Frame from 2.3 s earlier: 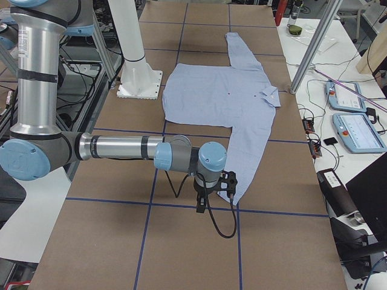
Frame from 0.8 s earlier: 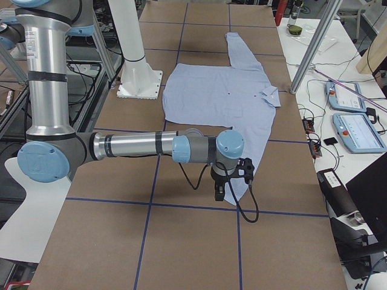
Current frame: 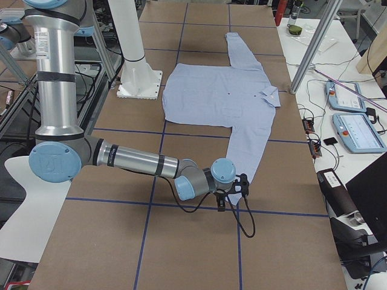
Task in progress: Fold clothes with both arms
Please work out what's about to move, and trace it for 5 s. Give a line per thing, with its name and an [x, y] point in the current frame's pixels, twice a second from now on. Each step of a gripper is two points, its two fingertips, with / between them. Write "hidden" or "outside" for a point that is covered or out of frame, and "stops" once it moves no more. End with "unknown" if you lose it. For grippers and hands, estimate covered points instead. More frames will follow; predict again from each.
robot's right gripper: [220, 187]/[220, 206] [222, 183]/[222, 201] [222, 186]/[222, 200] [224, 188]/[224, 197] [224, 190]/[224, 194] [222, 191]/[222, 196] [221, 193]/[221, 198] [222, 194]/[222, 194] [226, 183]/[226, 183] [221, 188]/[221, 189] [223, 184]/[224, 193]

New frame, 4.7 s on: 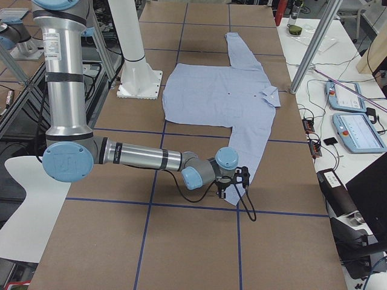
robot's right gripper: [221, 189]/[221, 191] [224, 184]/[224, 194] [222, 188]/[223, 197] [222, 188]/[222, 197] [221, 189]/[221, 198] [221, 190]/[221, 198] [221, 192]/[221, 197] [221, 193]/[221, 193] [227, 178]/[227, 178] [236, 137]/[236, 137] [241, 95]/[241, 95]

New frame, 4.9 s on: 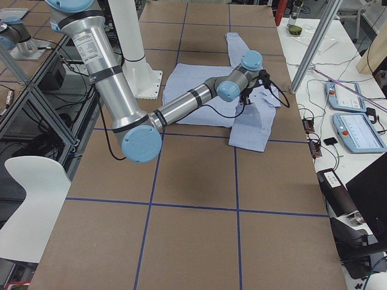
robot's left gripper: outside outside outside outside outside outside outside outside outside outside [229, 5]/[230, 10]
robot's right gripper: [241, 100]/[241, 100] [243, 75]/[243, 75] [243, 63]/[243, 63] [243, 63]/[243, 63] [241, 64]/[241, 64] [237, 65]/[237, 65] [235, 69]/[235, 70] [235, 69]/[235, 69] [231, 62]/[234, 69] [229, 55]/[231, 65] [230, 62]/[231, 72]

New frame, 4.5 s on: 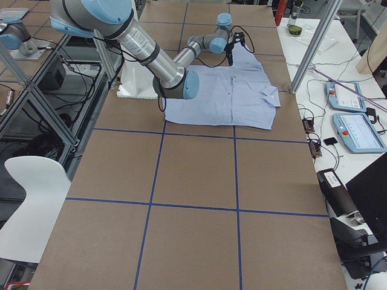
robot's left gripper: outside [229, 6]/[230, 10] [228, 20]/[231, 24] [229, 28]/[231, 31] [230, 32]/[232, 34] [230, 32]/[231, 34] [231, 33]/[232, 34] [231, 34]/[231, 34] [231, 34]/[231, 34] [238, 35]/[238, 35] [243, 45]/[243, 45]
robot's right gripper: [229, 55]/[231, 65] [230, 62]/[231, 72] [228, 78]/[232, 88] [230, 93]/[235, 105] [230, 99]/[235, 112] [230, 99]/[235, 112] [230, 99]/[235, 112] [230, 99]/[235, 112] [229, 100]/[235, 113] [227, 105]/[232, 119] [225, 115]/[229, 128]

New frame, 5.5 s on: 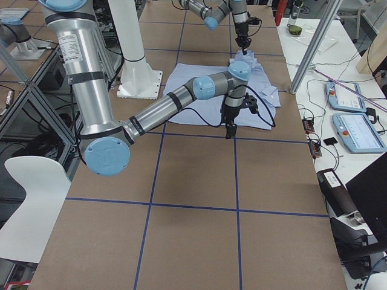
robot's left gripper: [245, 56]/[245, 56] [244, 63]/[244, 63] [240, 70]/[241, 70] [233, 85]/[233, 85] [223, 94]/[224, 94] [219, 91]/[226, 91] [213, 72]/[219, 74] [207, 52]/[211, 54] [206, 48]/[210, 51] stops
robot's right gripper: [223, 124]/[228, 139] [222, 128]/[226, 142] [221, 128]/[226, 143] [221, 128]/[226, 143] [220, 128]/[226, 143] [220, 124]/[225, 139] [219, 115]/[222, 130] [207, 110]/[206, 124] [185, 105]/[184, 118] [174, 109]/[172, 120] [171, 113]/[169, 124]

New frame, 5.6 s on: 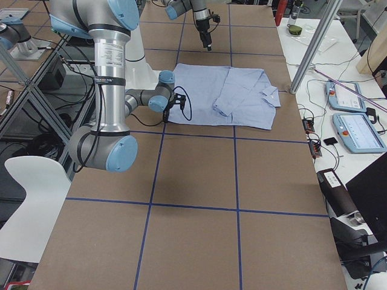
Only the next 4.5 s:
robot's left gripper: [206, 49]/[210, 51] [206, 48]/[210, 51] [206, 48]/[210, 51] [206, 48]/[210, 52] [198, 52]/[202, 57] [187, 57]/[190, 63] [182, 60]/[184, 66] [182, 62]/[184, 67] stops
robot's right gripper: [168, 114]/[166, 123] [167, 116]/[166, 122] [167, 117]/[166, 120] [166, 115]/[166, 115] [167, 112]/[167, 112] [167, 108]/[167, 109] stops

